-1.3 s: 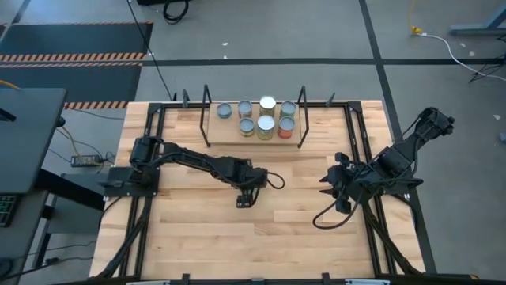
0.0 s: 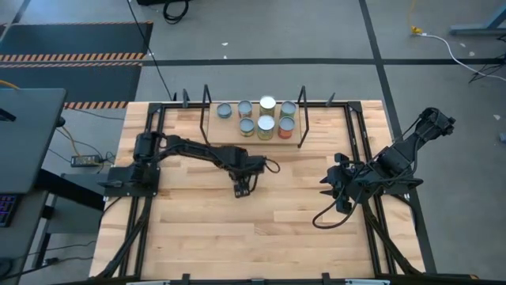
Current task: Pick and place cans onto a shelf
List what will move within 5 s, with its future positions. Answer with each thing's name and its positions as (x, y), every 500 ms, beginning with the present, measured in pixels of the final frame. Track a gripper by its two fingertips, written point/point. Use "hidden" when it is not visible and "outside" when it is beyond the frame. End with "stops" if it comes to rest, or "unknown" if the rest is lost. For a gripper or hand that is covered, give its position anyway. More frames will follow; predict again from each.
robot's left gripper: (244, 173)/(246, 187) (222, 120)/(225, 134) (227, 116)/(229, 128) (226, 118)/(227, 132) (226, 120)/(227, 134) (226, 122)/(227, 135) (227, 122)/(227, 134) (225, 117)/(227, 135) (246, 119)/(247, 124) (246, 127)/(246, 128) (245, 127)/(246, 127)
robot's right gripper: (321, 193)/(321, 183) (317, 187)/(318, 178) (308, 173)/(312, 165) (299, 158)/(303, 151) (298, 148)/(303, 141) (298, 146)/(303, 139) (299, 147)/(303, 139) (301, 155)/(303, 146) (300, 154)/(302, 147) (299, 147)/(301, 141) (298, 143)/(301, 138)

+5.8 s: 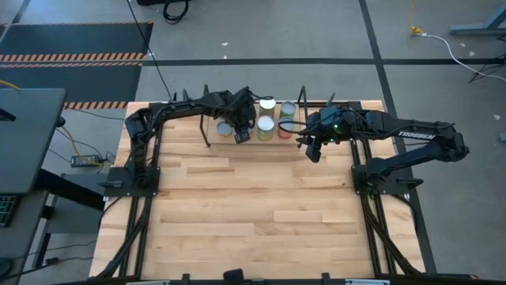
robot's left gripper: (247, 128)/(247, 129) (246, 125)/(246, 125) (266, 120)/(266, 121) (251, 126)/(251, 126) (208, 126)/(209, 127) (189, 143)/(189, 145) (183, 152)/(183, 154) (192, 158)/(192, 160) (191, 136)/(192, 138) stops
robot's right gripper: (296, 140)/(298, 134) (294, 138)/(296, 132) (305, 139)/(305, 138) (339, 137)/(339, 137) (357, 130)/(356, 129) (333, 152)/(333, 151) (350, 160)/(350, 159) (334, 164)/(333, 163) (315, 168)/(315, 167) stops

